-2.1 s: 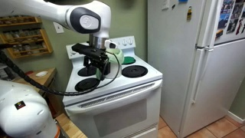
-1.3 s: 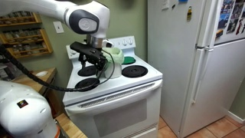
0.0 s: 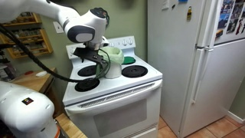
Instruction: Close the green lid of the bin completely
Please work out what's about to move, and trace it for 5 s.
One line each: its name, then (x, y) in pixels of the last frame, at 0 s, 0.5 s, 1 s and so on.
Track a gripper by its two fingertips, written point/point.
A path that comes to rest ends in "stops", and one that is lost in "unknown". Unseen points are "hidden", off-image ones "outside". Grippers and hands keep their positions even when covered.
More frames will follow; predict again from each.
green bin lid: (100, 69) (100, 69) (100, 69) (100, 69) (100, 69) (100, 69) (99, 69) (97, 69) (94, 67) (91, 65) (88, 63)
gripper: (96, 66)/(83, 62) (96, 67)/(83, 63) (100, 67)/(88, 65) (99, 67)/(88, 65) (100, 68)/(89, 66) (101, 69)/(90, 67) (98, 69)/(92, 69) (96, 70)/(95, 69) (93, 70)/(91, 69) (88, 66)/(86, 64) (88, 65)/(86, 64)

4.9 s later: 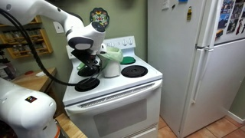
green bin lid: (88, 63) (88, 61) (86, 57) (85, 53) (86, 51) (86, 48) (87, 45) (92, 42) (96, 41) (95, 41) (91, 47)
gripper: (88, 65)/(86, 64) (87, 66)/(86, 64) (84, 62)/(83, 60) (84, 57)/(84, 56) (83, 54)/(83, 52) (83, 53)/(83, 51) (83, 49)/(84, 48) (89, 47)/(90, 46) (94, 48)/(95, 47) (95, 48)/(96, 47) (98, 51)/(99, 50)

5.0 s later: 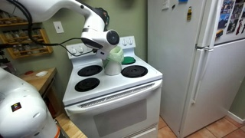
green bin lid: (91, 47) (97, 60) (99, 64) stops
gripper: (98, 51)/(99, 50) (99, 51)/(100, 51) (99, 51)/(102, 50) (94, 55)/(101, 48) (94, 57)/(97, 48) (94, 58)/(96, 47) (94, 61)/(92, 51) (97, 62)/(90, 54) (98, 63)/(90, 57) (98, 64)/(90, 58) (97, 64)/(88, 59)

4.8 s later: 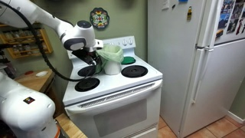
green bin lid: (99, 64) (99, 64) (99, 64) (99, 64) (98, 63) (94, 60) (93, 57) (92, 53) (92, 52) (90, 50) (93, 46)
gripper: (97, 64)/(88, 59) (99, 63)/(90, 59) (99, 65)/(92, 62) (98, 66)/(96, 65) (97, 66)/(96, 65) (91, 61)/(90, 61) (87, 58)/(86, 57) (85, 57)/(85, 55) (84, 56)/(84, 54) (82, 51)/(83, 49) (84, 45)/(85, 44)

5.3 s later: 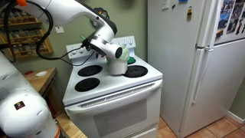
green bin lid: (94, 44) (97, 42) (97, 41) (102, 39) (107, 36) (111, 35) (114, 36) (115, 38) (117, 40) (118, 42) (117, 41)
white bin with green liner: (118, 60) (120, 60) (120, 60) (122, 59) (123, 57) (123, 57) (123, 57) (123, 57) (122, 58) (121, 58) (120, 59)
gripper: (86, 43)/(87, 42) (89, 42)/(90, 41) (89, 41)/(90, 40) (94, 37)/(95, 36) (101, 41)/(103, 40) (103, 40)/(105, 40) (106, 42)/(108, 43) (107, 43)/(109, 43) (107, 42)/(114, 45) (106, 41)/(116, 45) (105, 40)/(116, 40)

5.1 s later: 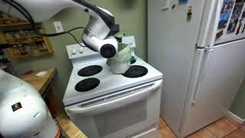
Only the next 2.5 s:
green bin lid: (116, 40) (117, 45) (118, 48) stops
gripper: (105, 39)/(116, 39) (105, 39)/(117, 37) (102, 44)/(112, 37) (102, 48)/(110, 38) (106, 47)/(109, 35) (105, 48)/(109, 35)

